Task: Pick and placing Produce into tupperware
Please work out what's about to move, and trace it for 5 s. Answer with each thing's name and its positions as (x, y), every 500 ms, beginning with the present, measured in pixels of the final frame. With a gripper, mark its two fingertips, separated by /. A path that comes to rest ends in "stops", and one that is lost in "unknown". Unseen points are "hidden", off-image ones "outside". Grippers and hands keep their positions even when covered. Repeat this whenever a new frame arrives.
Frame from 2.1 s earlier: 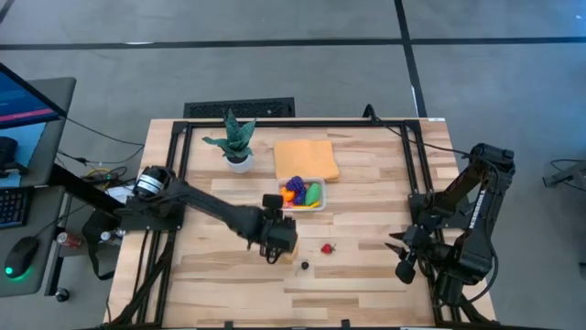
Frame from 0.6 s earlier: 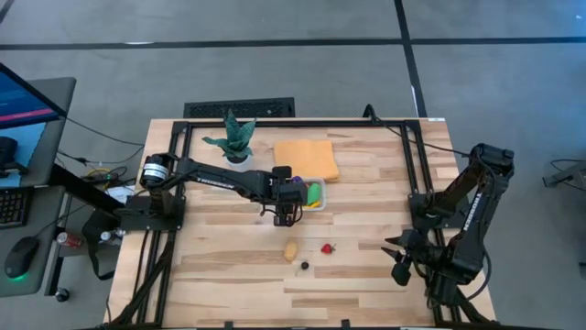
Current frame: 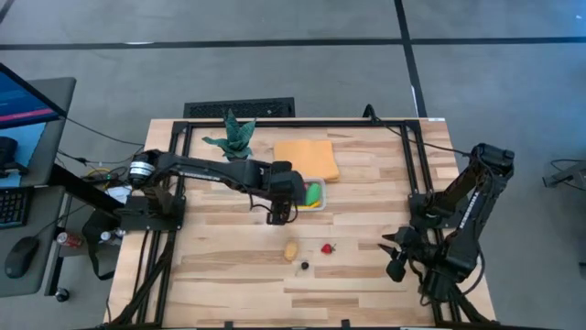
robot's left gripper: (291, 190)/(289, 204) (272, 186)/(270, 199) (243, 190)/(244, 202) (236, 186)/(239, 199) stops
robot's right gripper: (379, 244)/(382, 237) (353, 248)/(355, 241) (338, 244)/(341, 232) (332, 255)/(334, 240) (328, 259)/(331, 245) (325, 253)/(329, 239) (328, 256)/(330, 242) (328, 255)/(330, 240) (328, 259)/(329, 244) stops

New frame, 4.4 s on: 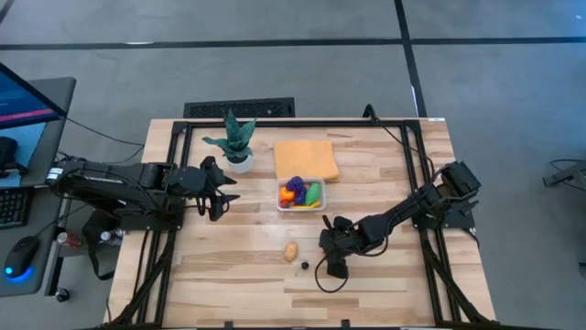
red strawberry: hidden hidden hidden (322, 245) (321, 232) (319, 212) (317, 191) hidden hidden hidden hidden
robot's right gripper: (326, 258)/(328, 244) (327, 255)/(328, 246) (325, 254)/(327, 245) (322, 253)/(324, 244) (317, 240)/(319, 231) (313, 213)/(316, 204) (313, 193)/(317, 186) (313, 198)/(317, 190) (314, 200)/(318, 193) (314, 200)/(318, 191) (316, 196)/(321, 184)

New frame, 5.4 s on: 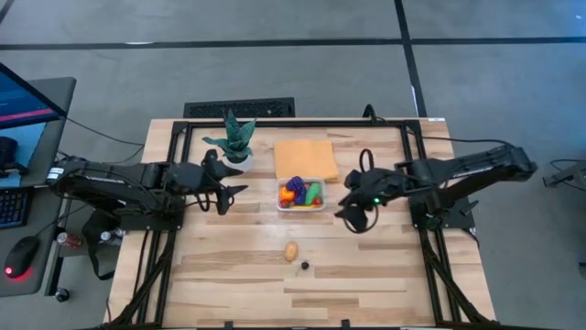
robot's left gripper: (244, 173)/(247, 185) (259, 208)/(257, 221) (266, 230)/(265, 241) (272, 241)/(276, 250) (275, 242)/(283, 248) (281, 235)/(289, 236) (285, 234)/(293, 238) (294, 256)/(303, 261) (287, 248)/(295, 250) (312, 239)/(318, 244) (311, 239)/(319, 245)
robot's right gripper: (335, 214)/(338, 204) (344, 228)/(346, 217) (357, 242)/(358, 233) (390, 241)/(391, 233) (406, 238)/(407, 230) (424, 247)/(422, 238) stops

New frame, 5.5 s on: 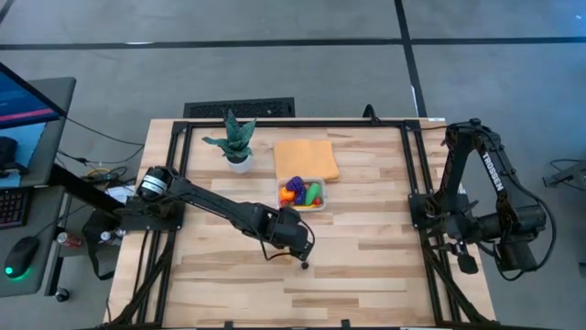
dark cherry: (305, 266) (305, 266) (305, 266) (305, 266) (307, 267) (311, 270) (317, 274) stops
robot's left gripper: (288, 238)/(302, 247) (280, 240)/(295, 249) (285, 242)/(299, 251) (287, 246)/(301, 255) (291, 252)/(305, 261) (293, 251)/(307, 260) (296, 249)/(308, 260) (298, 247)/(309, 259) (298, 248)/(307, 257) stops

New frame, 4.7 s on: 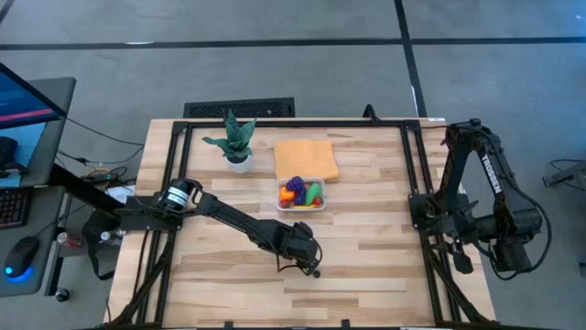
robot's left gripper: (299, 249)/(307, 257) (306, 249)/(314, 257) (319, 223)/(327, 232) (303, 195)/(312, 204) (306, 181)/(315, 189) (312, 176)/(321, 184) (311, 180)/(321, 187) (310, 187)/(318, 194) (310, 186)/(320, 195) (317, 187)/(328, 197) (346, 189)/(352, 203)

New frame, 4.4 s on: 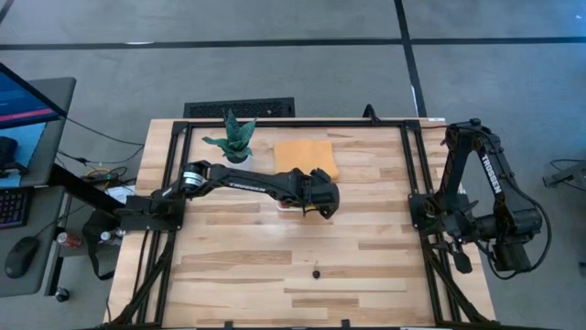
robot's left gripper: (313, 187)/(323, 196) (340, 184)/(349, 197) (307, 216)/(308, 232) (284, 211)/(281, 228) (259, 185)/(261, 202) (242, 195)/(246, 211) (235, 201)/(238, 215) (237, 202)/(239, 218) (226, 197)/(228, 214) (218, 195)/(219, 212) (217, 194)/(219, 211)
robot's right gripper: (422, 245)/(420, 236) (419, 243)/(417, 234) (401, 226)/(401, 217) (387, 226)/(388, 218) (373, 225)/(376, 217) (350, 254)/(352, 246) (329, 265)/(330, 257) (323, 276)/(323, 267) (317, 275)/(318, 268) (318, 270)/(321, 263) (317, 279)/(320, 272)

